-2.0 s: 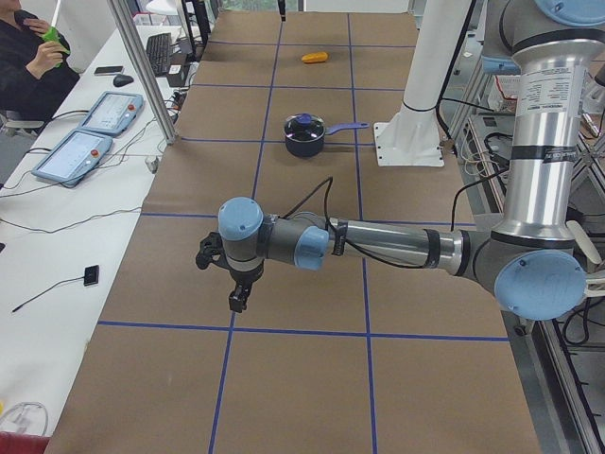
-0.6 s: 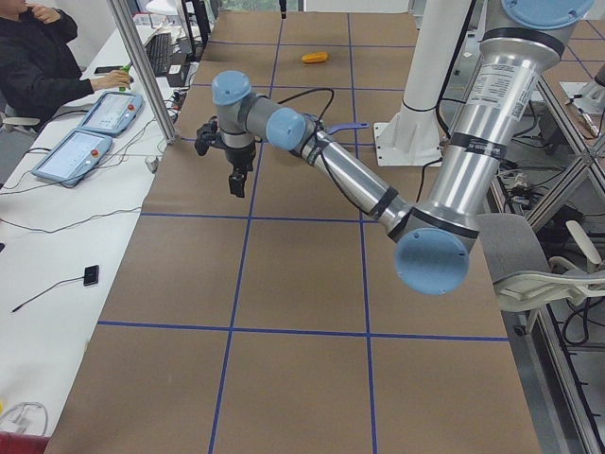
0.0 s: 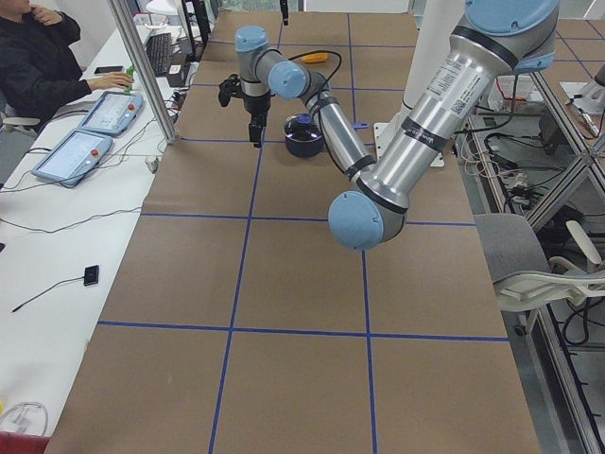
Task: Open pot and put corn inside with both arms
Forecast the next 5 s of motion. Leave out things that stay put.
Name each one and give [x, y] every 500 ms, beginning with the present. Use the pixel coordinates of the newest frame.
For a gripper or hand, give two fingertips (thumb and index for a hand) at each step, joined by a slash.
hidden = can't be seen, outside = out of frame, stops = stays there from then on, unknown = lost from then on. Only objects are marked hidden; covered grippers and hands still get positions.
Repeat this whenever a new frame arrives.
glass lid with blue knob: [304, 127] [304, 127] [304, 127] [304, 127] [304, 127] [304, 127] [304, 127] [304, 127] [296, 124] [285, 122] [270, 137]
hand on the left: [123, 74]/[133, 78] [103, 61]/[112, 64] [82, 48]/[91, 50] [63, 36]/[71, 38] [49, 37]/[55, 36] [36, 39]/[39, 35] [24, 39]/[26, 33] [19, 35]/[22, 28] [17, 34]/[18, 27] [19, 34]/[19, 28] [73, 55]/[78, 55]
hand on the right: [35, 13]/[28, 7] [45, 21]/[42, 16] [56, 30]/[57, 26] [64, 37]/[68, 34] [58, 34]/[58, 30] [51, 31]/[49, 26] [43, 29]/[39, 24] [33, 29]/[28, 24] [30, 23]/[23, 19] [29, 17]/[21, 12] [34, 19]/[26, 15]
robot's left gripper: [257, 147]/[263, 128] [272, 130]/[276, 113] [278, 125]/[281, 109] [285, 124]/[288, 109] [295, 125]/[297, 110] [299, 127]/[301, 112] [301, 128]/[302, 115] [301, 127]/[302, 116] [296, 121]/[297, 110] [282, 120]/[284, 109] [264, 135]/[267, 123]
robot's right gripper: [287, 26]/[286, 17] [291, 28]/[290, 20] [298, 34]/[296, 26] [300, 39]/[298, 31] [301, 42]/[299, 34] [302, 43]/[299, 35] [302, 43]/[299, 35] [302, 43]/[299, 35] [307, 49]/[303, 40] [315, 56]/[310, 47] [319, 59]/[314, 51]

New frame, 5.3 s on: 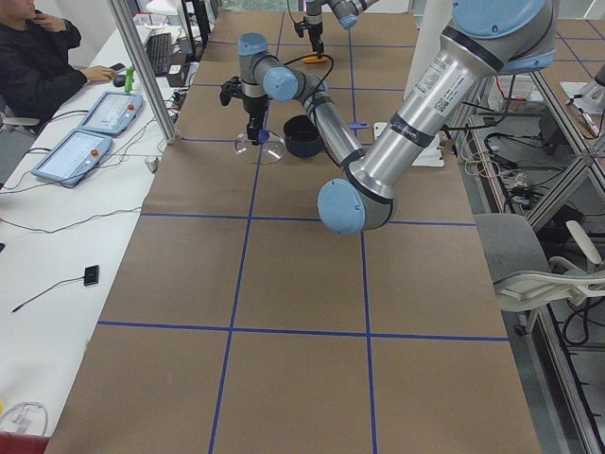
glass lid with blue knob: [260, 147] [260, 150] [259, 153] [259, 158] [261, 173] [260, 197] [259, 220] [261, 228] [263, 234] [264, 238] [264, 240]
yellow corn cob: [315, 58] [315, 58] [315, 58] [314, 57] [309, 56] [308, 65] [306, 73] [307, 83] [307, 93] [309, 97] [311, 101]
hand on the right: [37, 20]/[29, 17] [62, 33]/[61, 32] [88, 46]/[92, 47] [111, 58]/[120, 59] stops
robot's left gripper: [255, 145]/[260, 133] [254, 152]/[258, 140] [254, 154]/[259, 142] [254, 156]/[259, 144] [256, 171]/[262, 159] [257, 195]/[263, 182] [253, 219]/[260, 206] [253, 233]/[260, 220] [256, 235]/[263, 221] stops
robot's right gripper: [320, 59]/[315, 52] [320, 60]/[316, 55] [320, 61]/[317, 57] [319, 61]/[316, 57] [310, 56]/[308, 52] [305, 56]/[302, 53] [310, 75]/[308, 72] [311, 87]/[309, 84] [310, 97]/[309, 94] [312, 100]/[311, 97] [314, 105]/[313, 101]

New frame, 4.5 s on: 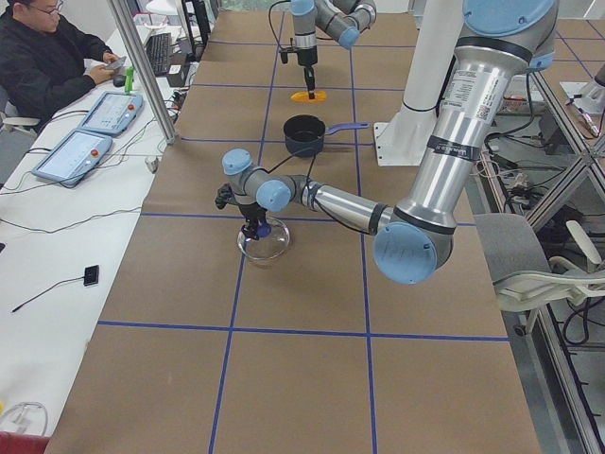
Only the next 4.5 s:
yellow corn cob: [309, 96] [310, 101] [310, 111] [308, 125] [305, 139] stops
robot's left gripper: [256, 239]/[263, 225] [256, 240]/[263, 224] [253, 238]/[263, 218] [246, 235]/[256, 215] [231, 236]/[240, 213] [217, 250]/[229, 225] [209, 272]/[225, 246] [216, 298]/[233, 270] [227, 314]/[242, 285] [232, 319]/[246, 289]
robot's right gripper: [312, 100]/[310, 97] [313, 104]/[313, 101] [310, 114]/[309, 110] [305, 121]/[304, 117] [298, 109]/[296, 102] [269, 75]/[269, 67] [268, 57]/[269, 47] [268, 35]/[268, 24] [272, 15]/[273, 5] [285, 14]/[286, 5]

